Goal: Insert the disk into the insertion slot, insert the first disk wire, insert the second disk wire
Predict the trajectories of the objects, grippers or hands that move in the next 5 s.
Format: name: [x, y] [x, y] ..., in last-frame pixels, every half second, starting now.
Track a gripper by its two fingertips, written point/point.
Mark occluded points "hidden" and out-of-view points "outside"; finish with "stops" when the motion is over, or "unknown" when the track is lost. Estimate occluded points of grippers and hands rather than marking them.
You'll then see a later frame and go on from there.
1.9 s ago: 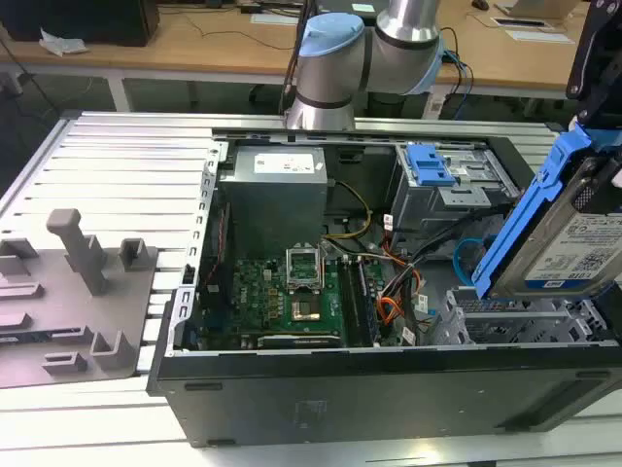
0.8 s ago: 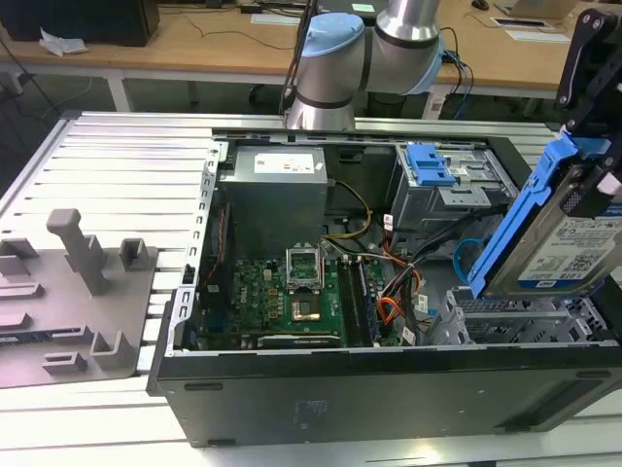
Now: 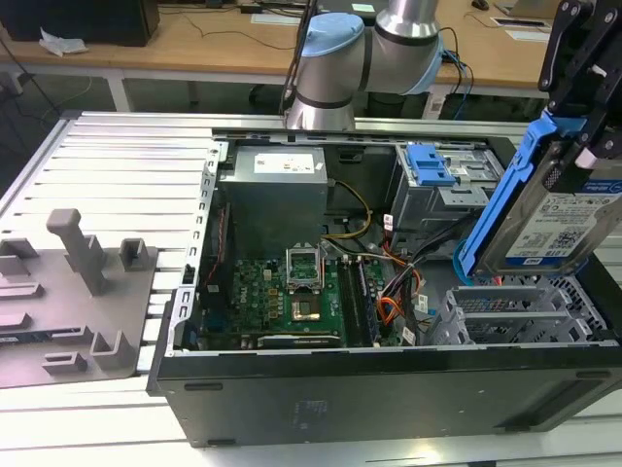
hard disk in blue caddy: [552, 199] [551, 202] [547, 210] [544, 215] [541, 221] [544, 226] [546, 232] [544, 241] [541, 247] [538, 253] [535, 258]
gripper: [539, 164]/[557, 187] [537, 167]/[555, 190] [532, 175]/[549, 198] [530, 178]/[547, 202] [526, 186]/[541, 209] [530, 190]/[546, 214] [534, 202]/[550, 227] [531, 208]/[547, 232] [528, 214]/[543, 238] [524, 220]/[539, 245] [518, 229]/[533, 253]

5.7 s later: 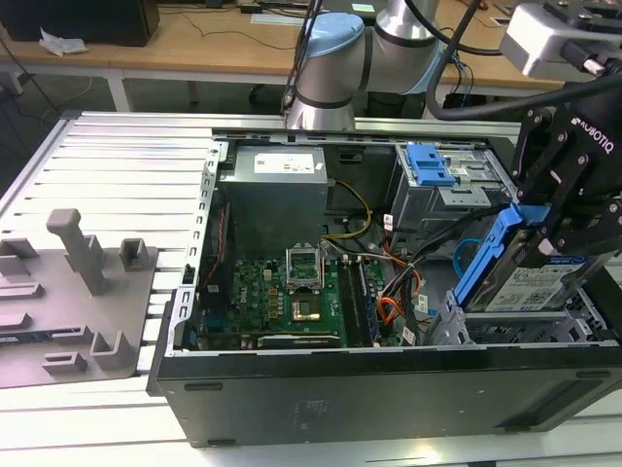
hard disk in blue caddy: [530, 267] [523, 278] [516, 290] [509, 302] [502, 313] stops
gripper: [512, 238]/[526, 262] [510, 241]/[524, 265] [507, 246]/[520, 270] [506, 246]/[519, 271] [505, 243]/[522, 274] [506, 245]/[520, 272] [512, 258]/[513, 259] [513, 258]/[513, 259] [519, 260]/[520, 260] [514, 267]/[514, 267] [510, 274]/[510, 274]

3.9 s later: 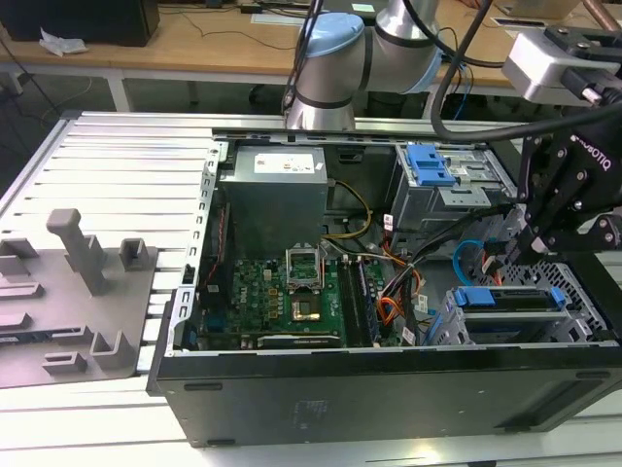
gripper: [520, 259]/[520, 259] [515, 266]/[515, 266] [510, 272]/[511, 273] [507, 277]/[507, 278] [507, 277]/[507, 278] [507, 277]/[507, 278] [508, 277]/[508, 277] [514, 267]/[515, 268] [518, 263]/[518, 263] [518, 263]/[518, 263] [513, 255]/[523, 272]

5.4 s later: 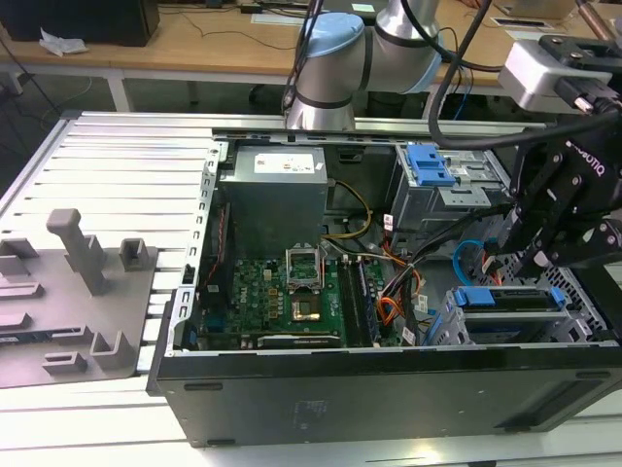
gripper: [511, 250]/[524, 273] [503, 235]/[515, 257] [493, 217]/[504, 237] [489, 211]/[499, 230] [495, 215]/[505, 234] [506, 216]/[517, 235] [505, 221]/[516, 239] [503, 225]/[514, 243] [500, 231]/[511, 249] [498, 236]/[508, 254] [497, 240]/[507, 258]

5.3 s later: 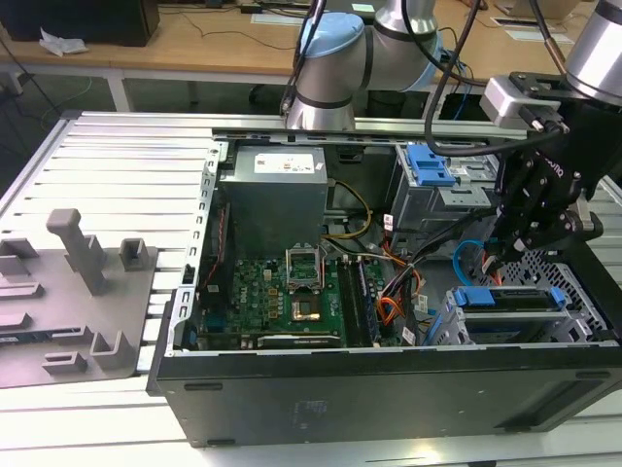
red-orange disk wire with black connector: [496, 263] [495, 263] [495, 263] [497, 264] [500, 268] [504, 272] [509, 277] [512, 281] [515, 286] stops
gripper: [497, 240]/[507, 258] [499, 244]/[505, 254] [500, 247]/[503, 252] [505, 247]/[508, 252] [511, 256]/[514, 261] [518, 268]/[521, 273] [522, 276]/[525, 282] [527, 284]/[530, 290] [532, 293]/[535, 300] [536, 301]/[539, 307] [528, 286]/[531, 292]

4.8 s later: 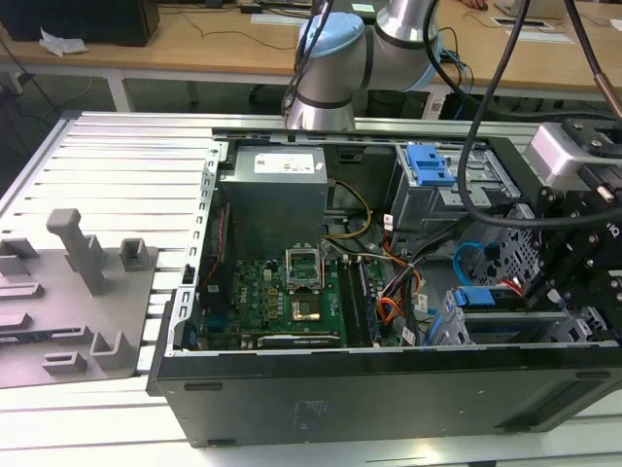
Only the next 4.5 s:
red-orange disk wire with black connector: [518, 290] [514, 283] stops
gripper: [534, 297]/[537, 303] [524, 279]/[527, 285] [525, 279]/[528, 285] [525, 280]/[528, 286] [526, 282]/[529, 288] [525, 286]/[528, 291] [524, 286]/[527, 292] [528, 276]/[535, 288] [544, 257]/[544, 258] [531, 258]/[531, 258]

